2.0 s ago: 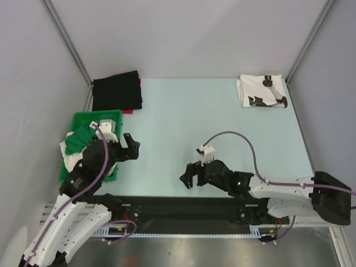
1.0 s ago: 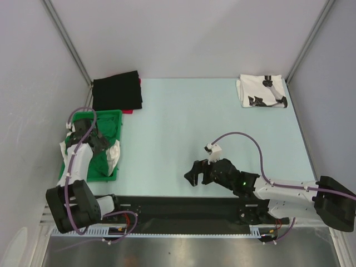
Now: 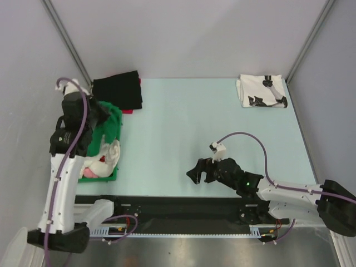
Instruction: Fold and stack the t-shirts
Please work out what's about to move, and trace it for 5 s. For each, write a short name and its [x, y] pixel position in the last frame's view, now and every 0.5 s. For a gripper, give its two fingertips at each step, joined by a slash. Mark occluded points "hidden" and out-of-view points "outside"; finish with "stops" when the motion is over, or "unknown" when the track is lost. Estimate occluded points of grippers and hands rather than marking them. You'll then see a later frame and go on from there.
green t-shirt: [103, 127] [182, 110] [188, 151] [188, 151] [188, 151] [188, 151] [188, 151] [188, 151] [187, 151] [187, 147] [196, 136]
robot's left gripper: [105, 108]/[105, 108] [149, 94]/[159, 95] [134, 154]/[152, 152] [137, 177]/[152, 170] [144, 180]/[151, 176] [147, 168]/[147, 168] [146, 167]/[146, 167] [145, 168]/[145, 168] [145, 168]/[145, 168] [133, 137]/[133, 137] [111, 103]/[111, 103]
robot's right gripper: [187, 172]/[202, 168] [207, 162]/[219, 162] [210, 166]/[223, 165] [208, 166]/[222, 166] [210, 162]/[224, 164] [220, 158]/[229, 165] [215, 158]/[222, 162] [219, 155]/[226, 161] [222, 158]/[222, 158] [241, 114]/[241, 114] [283, 100]/[283, 100]

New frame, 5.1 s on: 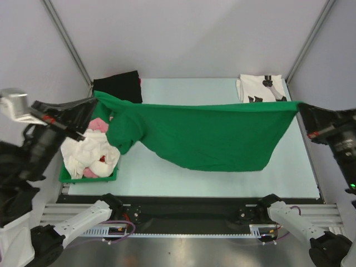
green t-shirt: [198, 133] [202, 147] [212, 151] [218, 150] [217, 143] [217, 143] [217, 143] [216, 143] [213, 144] stops
robot's left gripper: [97, 96]/[97, 96] [50, 113]/[50, 113] [98, 102]/[98, 102] [180, 81]/[191, 86] [160, 113]/[174, 115] [168, 171]/[181, 174] [180, 200]/[193, 203] [193, 202]/[193, 202] [164, 191]/[164, 191] [160, 195]/[160, 195] [162, 197]/[162, 197]
robot's right gripper: [300, 101]/[300, 101] [352, 121]/[352, 121] [343, 105]/[343, 105] [263, 115]/[274, 120] [272, 113]/[286, 123] [258, 142]/[271, 152] [256, 142]/[269, 153] [256, 142]/[269, 153] [255, 150]/[267, 163] [267, 165]/[274, 183] [277, 178]/[282, 196]

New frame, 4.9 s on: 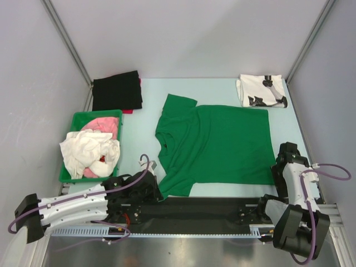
green t-shirt: [211, 145] [211, 145] [211, 145] [213, 145] [215, 146] [215, 139] [214, 136] stops
robot's left gripper: [162, 197]/[162, 197] [163, 197]/[163, 197] [163, 198]/[163, 198] [166, 192]/[166, 192] [166, 183]/[166, 183] [167, 151]/[167, 151] [171, 129]/[171, 129] [156, 124]/[171, 124] [149, 159]/[161, 156] [154, 157]/[165, 152] [161, 143]/[161, 143]
robot's right gripper: [276, 177]/[282, 196] [279, 176]/[283, 189] [279, 177]/[279, 177] [287, 163]/[287, 163] [293, 169]/[293, 169] [289, 156]/[289, 156] [286, 146]/[286, 146] [282, 135]/[290, 152] [269, 156]/[277, 172] [270, 158]/[275, 167] [270, 150]/[270, 150]

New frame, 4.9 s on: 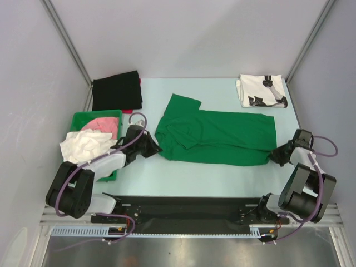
green t-shirt: [214, 136] [211, 129] [204, 148] [202, 152] stops
robot's left gripper: [161, 149]/[161, 149] [146, 136]/[146, 136] [141, 168]/[141, 167] [129, 170]/[142, 160] [147, 118]/[162, 115] [163, 105]/[173, 104] [167, 108]/[170, 107] [165, 110]/[165, 110] stops
robot's right gripper: [270, 156]/[270, 156] [274, 153]/[274, 153] [268, 166]/[268, 166] [267, 158]/[273, 178] [259, 144]/[269, 160] [253, 133]/[264, 146] [254, 132]/[265, 144] [255, 130]/[266, 143] [269, 120]/[279, 130] [262, 124]/[271, 131] [261, 126]/[266, 129]

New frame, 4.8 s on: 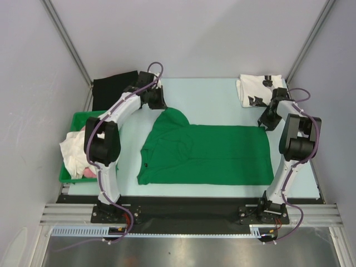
green t-shirt: [202, 152] [202, 152] [203, 153] [204, 153] [206, 158] [205, 161] [205, 162] [205, 162] [205, 162] [204, 158] [203, 144]
robot's left gripper: [167, 108]/[167, 108] [166, 108]/[166, 108] [166, 109]/[166, 109] [162, 117]/[162, 117] [155, 133]/[155, 133] [150, 151]/[150, 151] [144, 167]/[153, 163] [138, 159]/[148, 155] [144, 143]/[152, 140] [152, 136]/[152, 136] [174, 89]/[175, 89]
robot's right gripper: [261, 126]/[266, 130] [263, 125]/[266, 127] [264, 127]/[264, 127] [267, 123]/[267, 123] [272, 133]/[272, 133] [271, 142]/[271, 142] [269, 141]/[280, 155] [260, 138]/[272, 151] [253, 139]/[266, 152] [257, 141]/[268, 154] [256, 139]/[267, 151]

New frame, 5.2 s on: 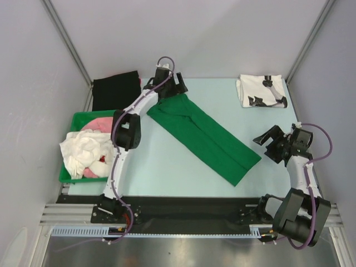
green t-shirt: [202, 136] [202, 136] [202, 136] [202, 136] [202, 136] [200, 137] [185, 147] [180, 150] [180, 151] [179, 149] [178, 146]
robot's left gripper: [174, 94]/[187, 90] [188, 117]/[204, 117] [213, 178]/[227, 181] [223, 180]/[236, 182] [234, 183]/[239, 183] [223, 186]/[223, 186] [175, 200]/[175, 200] [161, 205]/[162, 205] [161, 206]/[161, 206] [162, 206]/[162, 206] [166, 196]/[166, 196]
robot's right gripper: [254, 140]/[265, 152] [257, 135]/[268, 147] [258, 138]/[270, 151] [259, 138]/[271, 151] [258, 140]/[270, 153] [255, 141]/[266, 154] [221, 170]/[234, 179] [203, 204]/[218, 207] [199, 198]/[210, 200] [201, 200]/[203, 201] [194, 190]/[194, 190]

